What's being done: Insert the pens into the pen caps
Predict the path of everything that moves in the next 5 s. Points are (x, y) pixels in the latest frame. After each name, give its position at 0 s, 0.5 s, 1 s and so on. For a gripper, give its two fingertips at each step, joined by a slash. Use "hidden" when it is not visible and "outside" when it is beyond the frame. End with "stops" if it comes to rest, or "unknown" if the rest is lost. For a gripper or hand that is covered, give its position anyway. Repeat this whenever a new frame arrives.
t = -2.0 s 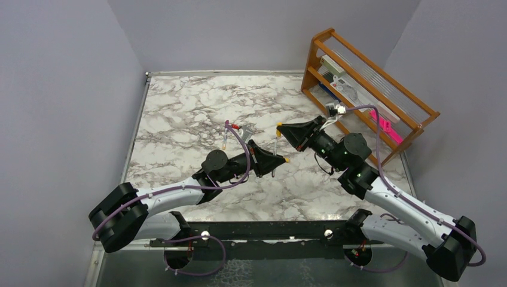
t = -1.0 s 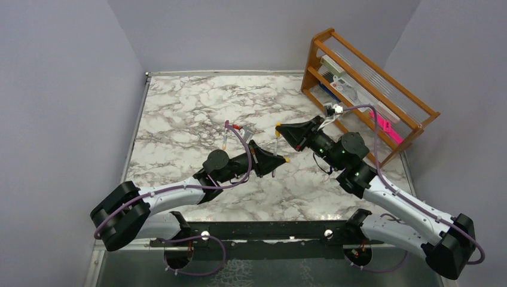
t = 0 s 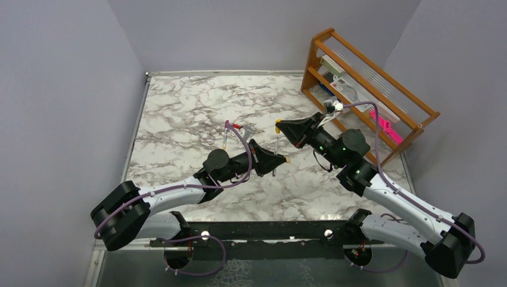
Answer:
white pen: (276, 156) (276, 156) (278, 153) (278, 153) (278, 153) (279, 153) (279, 153) (279, 153) (282, 149) (285, 145) (289, 144)
yellow pen cap: (278, 127) (278, 131) (280, 129) (280, 128) (281, 128) (281, 126) (281, 126) (281, 128) (283, 130) (287, 129) (292, 127)
robot's left gripper: (285, 157)/(286, 158) (285, 156)/(286, 157) (288, 153)/(289, 154) (288, 153)/(289, 154) (288, 153)/(289, 154) (288, 153)/(289, 154) (289, 153)/(289, 154) (289, 153)/(289, 154) (292, 148)/(293, 149) (295, 143)/(296, 144) (299, 143)/(300, 144)
robot's right gripper: (278, 122)/(279, 121) (277, 128)/(279, 127) (280, 126)/(281, 125) (280, 120)/(281, 120) (280, 124)/(282, 123) (281, 120)/(283, 120) (281, 121)/(282, 120) (280, 124)/(282, 123) (282, 128)/(283, 127) (286, 125)/(287, 124) (291, 126)/(292, 125)

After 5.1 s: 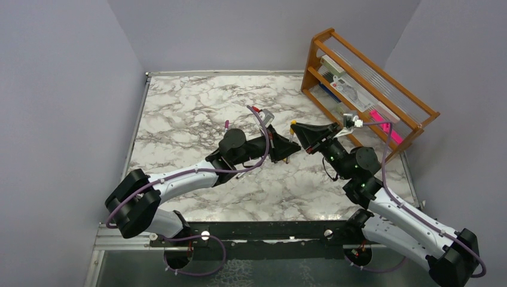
white pen: (289, 143) (291, 143) (293, 141) (285, 115) (278, 93) (282, 120) (285, 131) (286, 131) (291, 131) (291, 134) (285, 141)
yellow pen cap: (292, 127) (295, 127) (297, 125) (283, 99) (271, 77) (283, 105) (291, 117) (290, 120) (296, 121) (297, 124) (292, 130)
robot's left gripper: (299, 143)/(300, 144) (300, 142)/(301, 143) (302, 140)/(303, 141) (301, 123)/(302, 124) (292, 92)/(293, 94) (292, 129)/(293, 131) (295, 132)/(296, 134) (295, 134)/(296, 136) (299, 130)/(300, 132) (301, 135)/(302, 137) (298, 136)/(299, 137)
robot's right gripper: (291, 126)/(292, 125) (292, 126)/(294, 126) (294, 126)/(295, 125) (292, 130)/(293, 129) (283, 160)/(283, 159) (300, 125)/(310, 120) (286, 120)/(295, 115) (288, 113)/(290, 112) (293, 113)/(294, 112) (295, 118)/(297, 117) (295, 116)/(297, 115)

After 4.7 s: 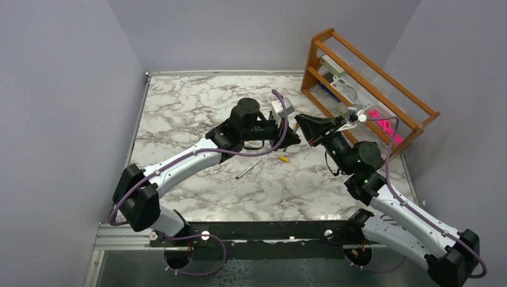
white pen: (291, 136) (281, 143) (253, 131) hidden (234, 140) (234, 140) (234, 140) hidden (234, 140) stops
yellow pen cap: (297, 125) (288, 133) (257, 117) hidden hidden hidden hidden hidden (235, 128) stops
white pen: (249, 169) (249, 169) (249, 169) (249, 169) (249, 169) (249, 169) (249, 169) (249, 169) (249, 169) (250, 169) (260, 167)
robot's left gripper: (299, 136)/(300, 137) (290, 142)/(291, 144) (254, 132)/(256, 132) (241, 134)/(243, 134) (235, 140)/(236, 140) (232, 140)/(236, 140) (231, 136)/(236, 137) (248, 141)/(255, 145) (248, 163)/(254, 169) (252, 168)/(253, 169) (263, 168)/(264, 169)
robot's right gripper: (294, 118)/(296, 117) (289, 124)/(292, 122) (301, 122)/(309, 118) (295, 141)/(301, 138) (295, 142)/(300, 140) (293, 145)/(299, 143) (293, 146)/(298, 144) (293, 146)/(298, 144) (292, 147)/(298, 145) (292, 147)/(298, 145) (302, 144)/(307, 144)

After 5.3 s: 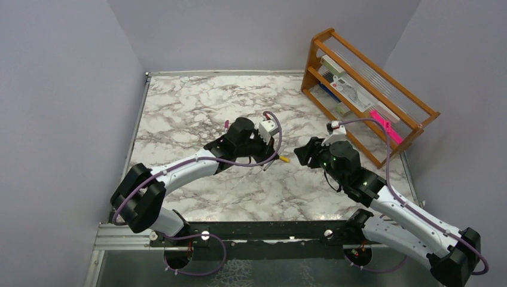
white pen: (274, 159) (282, 159) (285, 158) (285, 158) (276, 153) (258, 144) (254, 143) stops
robot's left gripper: (279, 156)/(279, 157) (287, 156)/(288, 157) (289, 156)/(291, 159) (291, 159)/(292, 162) (291, 161)/(291, 162) (265, 145)/(266, 146) (260, 143)/(261, 144) (258, 145)/(259, 146) stops
robot's right gripper: (295, 149)/(305, 148) (288, 146)/(295, 145) (290, 144)/(291, 144) (288, 144)/(290, 143) (286, 144)/(294, 142) (287, 150)/(297, 147) (276, 158)/(289, 154) (278, 159)/(288, 155) (282, 158)/(284, 157) (280, 158)/(286, 156) (282, 160)/(283, 160)

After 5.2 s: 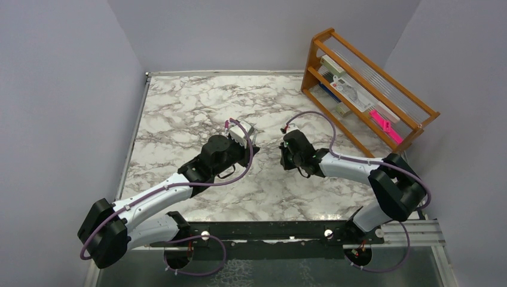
white pen: (253, 145) (253, 146) (253, 146) (253, 146) (253, 146) (252, 147) (252, 147) (252, 147) (261, 150) (270, 153) (278, 149)
yellow pen cap: hidden hidden (285, 159) (285, 156) (285, 150) (284, 148) (285, 148) (286, 148) (284, 138) (282, 128) (279, 128)
robot's left gripper: (258, 147)/(259, 148) (257, 148)/(258, 149) (257, 149)/(258, 149) (257, 149)/(258, 150) (257, 149)/(258, 150) (257, 149)/(258, 150) (256, 150)/(258, 151) (256, 151)/(257, 151) (259, 151)/(260, 152) (280, 154)/(281, 155) (289, 150)/(289, 150)
robot's right gripper: (281, 162)/(282, 162) (282, 162)/(283, 161) (286, 161)/(287, 161) (288, 158)/(289, 158) (289, 151)/(291, 151) (287, 143)/(292, 143) (282, 141)/(293, 140) (283, 144)/(288, 143) (284, 145)/(285, 145) (281, 123)/(282, 122) (279, 122)/(280, 122)

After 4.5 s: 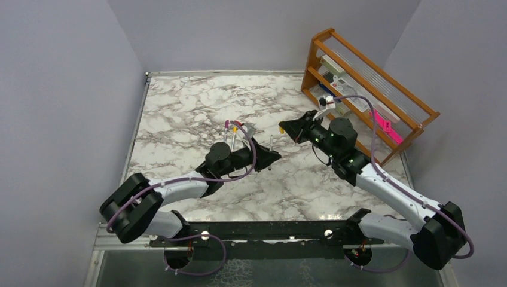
white pen: (270, 153) (278, 149) (279, 150) stops
yellow pen cap: (282, 128) (279, 128) (279, 126) (279, 126) (280, 129) (282, 131) (283, 133) (283, 135) (285, 138) stops
robot's left gripper: (280, 154)/(281, 155) (289, 150)/(289, 150) stops
robot's right gripper: (281, 123)/(282, 122) (279, 122)/(280, 122) (279, 120)/(279, 119) (279, 120)/(280, 119) (279, 123)/(280, 123) (281, 128)/(282, 127) (283, 131)/(286, 128) (288, 128)/(295, 120) (281, 126)/(286, 121) (279, 128)/(283, 125) (281, 130)/(282, 128)

